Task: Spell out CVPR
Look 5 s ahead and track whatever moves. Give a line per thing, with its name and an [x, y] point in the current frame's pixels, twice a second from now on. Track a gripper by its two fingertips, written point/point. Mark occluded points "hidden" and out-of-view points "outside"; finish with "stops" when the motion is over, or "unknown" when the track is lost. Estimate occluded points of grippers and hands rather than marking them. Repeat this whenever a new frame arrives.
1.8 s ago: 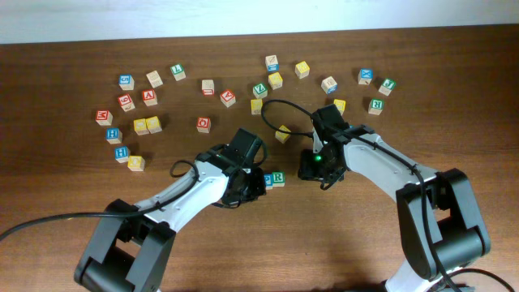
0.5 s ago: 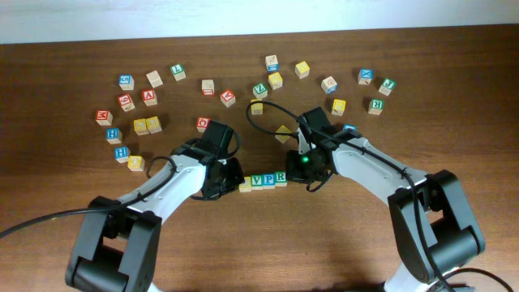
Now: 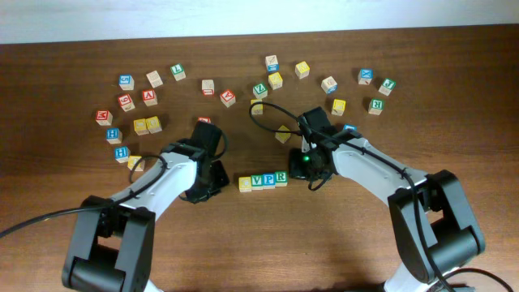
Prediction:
left gripper: [218, 184]/[221, 187] [213, 185]/[217, 187] [213, 185]/[217, 187] [213, 185]/[217, 187] [213, 185]/[217, 187] [213, 185]/[217, 187] [222, 190]/[225, 192] [237, 195]/[240, 197] [237, 190]/[240, 192] [227, 186]/[230, 188] [221, 179]/[224, 182]
right gripper: [293, 176]/[295, 173] [279, 172]/[281, 169] [279, 173]/[281, 170] [278, 174]/[281, 171] [284, 176]/[286, 172] [291, 178]/[293, 175] [293, 176]/[296, 173] [301, 173]/[303, 170] [301, 173]/[303, 170] [301, 173]/[303, 170] [296, 176]/[299, 172]

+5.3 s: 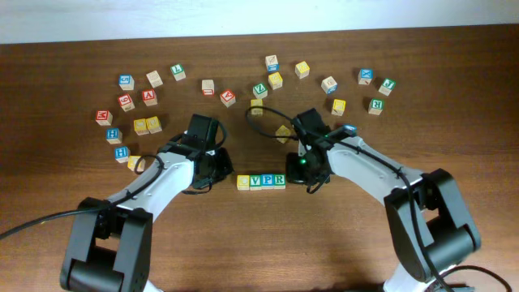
left gripper: [222, 173]/[225, 175] [231, 180]/[235, 182] [230, 181]/[234, 183] [214, 183]/[217, 185] [193, 189]/[203, 195] [177, 206]/[196, 208] [173, 214]/[195, 213] stops
right gripper: [289, 180]/[292, 177] [287, 180]/[289, 177] [286, 180]/[289, 177] [293, 178]/[296, 175] [330, 225]/[324, 203] [355, 263]/[343, 228] [364, 244]/[358, 207] [359, 197]/[386, 176] [353, 177]/[401, 169] [355, 176]/[404, 170] [356, 176]/[405, 170]

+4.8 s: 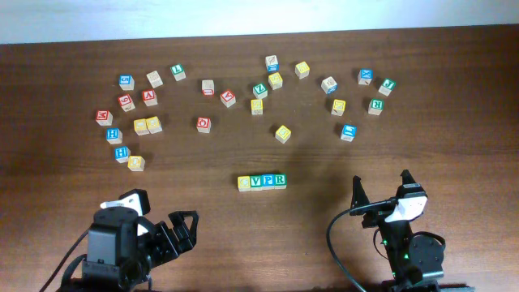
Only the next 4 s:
left gripper: [173, 214]/[195, 213] [172, 215]/[195, 213] [150, 203]/[189, 203] [133, 194]/[182, 192] [127, 191]/[178, 187] [121, 188]/[173, 182] stops

